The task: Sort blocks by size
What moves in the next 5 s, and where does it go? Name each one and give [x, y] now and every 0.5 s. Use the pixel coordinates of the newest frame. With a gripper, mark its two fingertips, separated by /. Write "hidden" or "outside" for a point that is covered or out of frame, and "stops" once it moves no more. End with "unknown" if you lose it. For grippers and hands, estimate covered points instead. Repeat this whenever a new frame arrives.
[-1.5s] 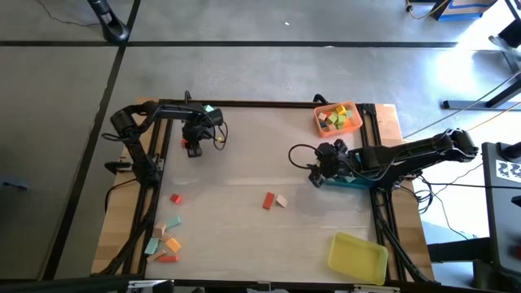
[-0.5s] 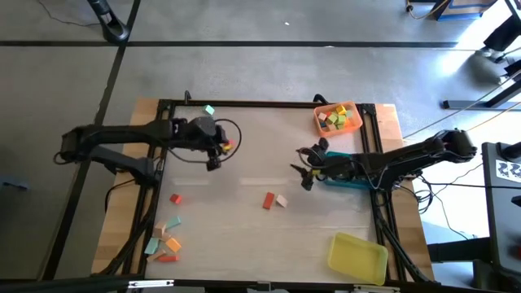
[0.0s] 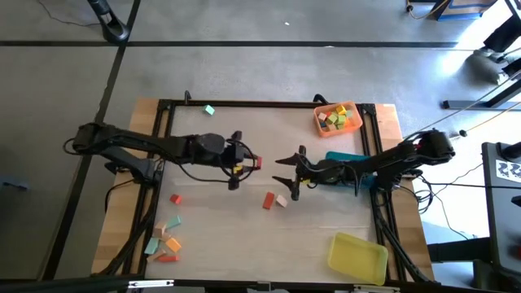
red rectangular block: [259, 163] [265, 168] [270, 173] [271, 172] [307, 154] [338, 156] [333, 167] [333, 168] hidden [333, 168] [333, 168]
robot's left gripper: [260, 161]/[260, 168] [272, 172]/[272, 180] [272, 172]/[271, 180] [265, 169]/[264, 182] [235, 181]/[234, 192] [232, 182]/[233, 193] [241, 182]/[241, 193] [250, 185]/[250, 196] [256, 183]/[256, 194] [257, 186]/[257, 197] [254, 190]/[254, 201]
robot's right gripper: [272, 176]/[276, 162] [265, 180]/[267, 165] [264, 178]/[265, 170] [265, 177]/[266, 169] [302, 161]/[305, 154] [339, 165]/[344, 161] [339, 172]/[347, 168] [310, 170]/[316, 160] [280, 193]/[281, 180] [267, 211]/[265, 197] [269, 201]/[268, 188]

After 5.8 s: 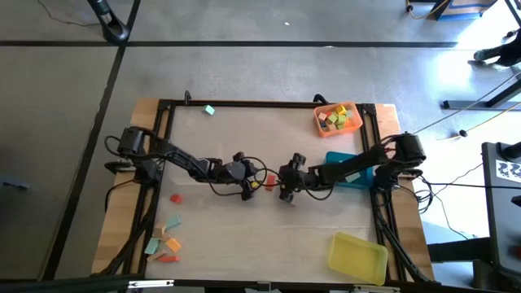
red rectangular block: [269, 183] [269, 182] [268, 181] [269, 182] [269, 183] [269, 183] [269, 183] [268, 183] [269, 181] [287, 168] [309, 154]
robot's left gripper: [259, 172]/[261, 182] [262, 173]/[264, 183] [260, 171]/[262, 182] [262, 160]/[265, 170] [262, 168]/[264, 177] [258, 173]/[260, 183] [248, 175]/[250, 185] [249, 176]/[251, 186] [247, 179]/[249, 190] [233, 177]/[235, 189] [232, 183]/[233, 195]
robot's right gripper: [277, 180]/[282, 168] [267, 172]/[272, 160] [273, 186]/[277, 172] [271, 191]/[274, 178] [273, 187]/[277, 174] [278, 184]/[282, 171] [272, 190]/[273, 177] [268, 189]/[267, 176] [268, 187]/[268, 181] [280, 175]/[281, 168] [321, 154]/[326, 149]

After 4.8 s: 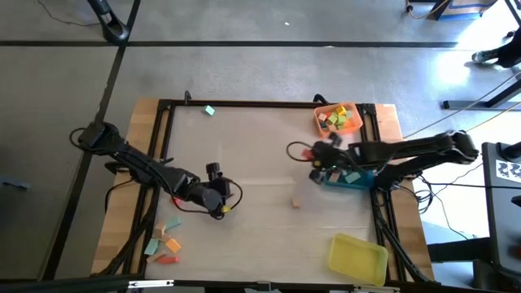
red rectangular block: [309, 154] hidden hidden hidden [335, 164] stops
robot's left gripper: [232, 182]/[233, 194] [233, 182]/[234, 195] [234, 181]/[235, 193] [234, 181]/[236, 193] [237, 177]/[239, 189] [218, 178]/[220, 190] [190, 186]/[193, 197] [180, 212]/[182, 223] [171, 216]/[174, 227] stops
robot's right gripper: [306, 159]/[309, 153] [333, 162]/[338, 158] [336, 167]/[342, 162] [331, 170]/[342, 161] [301, 178]/[307, 165] [282, 188]/[286, 175] [277, 187]/[281, 174] stops

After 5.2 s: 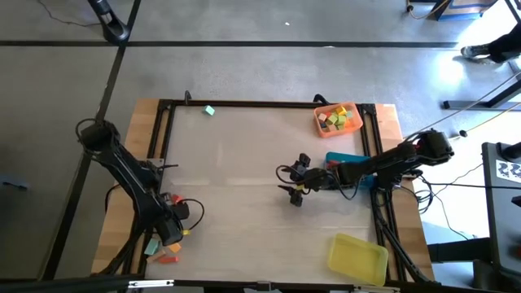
teal rectangular block: hidden [201, 205] [238, 191] [257, 190] [265, 190] [272, 182] hidden hidden hidden hidden hidden
robot's left gripper: [172, 219]/[173, 225] [198, 203]/[199, 210] [240, 188]/[241, 197] [263, 186]/[264, 194] [267, 188]/[268, 196] [262, 185]/[263, 198] [202, 189]/[205, 201] [191, 189]/[196, 200] [178, 208]/[183, 219] [160, 225]/[165, 236] [158, 229]/[161, 241]
robot's right gripper: [278, 185]/[282, 171] [274, 186]/[276, 170] [263, 194]/[263, 178] [260, 200]/[259, 183] [257, 200]/[256, 186] [258, 195]/[258, 187] [308, 169]/[312, 163] [342, 170]/[347, 167] [336, 174]/[351, 164] stops

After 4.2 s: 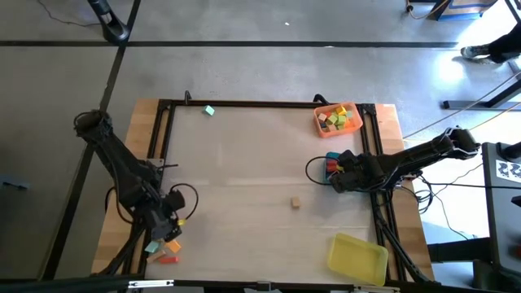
robot's left gripper: [173, 216]/[178, 226] [156, 227]/[160, 238] [159, 231]/[160, 244] [163, 229]/[162, 241] [163, 233]/[163, 239] [168, 226]/[168, 232] [182, 217]/[183, 223] [204, 209]/[204, 216] [228, 198]/[228, 206] [244, 186]/[244, 192] [250, 176]/[251, 183]
robot's right gripper: [336, 174]/[351, 163] [336, 174]/[350, 163] [335, 174]/[350, 163] [335, 174]/[350, 163] [335, 174]/[350, 162] [334, 173]/[348, 160] [327, 172]/[340, 158] [316, 173]/[327, 158] [298, 176]/[307, 158] [274, 186]/[280, 167] [256, 193]/[262, 175]

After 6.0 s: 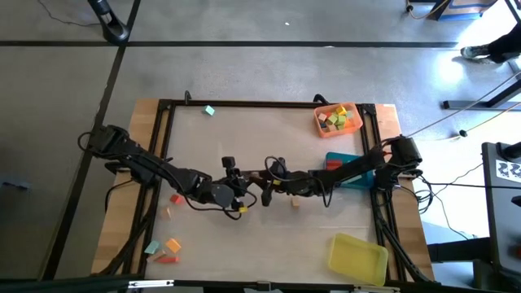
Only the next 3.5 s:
plain wooden rectangular block: [247, 177] [251, 174] [269, 161] hidden hidden hidden hidden hidden
robot's left gripper: [253, 175]/[254, 181] [253, 177]/[255, 188] [223, 182]/[224, 196] [206, 185]/[209, 198] [206, 187]/[208, 200] [188, 221]/[189, 231] [165, 244]/[168, 253] [170, 258]/[171, 267]
robot's right gripper: [249, 177]/[252, 172] [251, 176]/[252, 173] [280, 161]/[282, 158] [332, 159]/[334, 157] [338, 166]/[341, 164] [334, 172]/[347, 163] stops

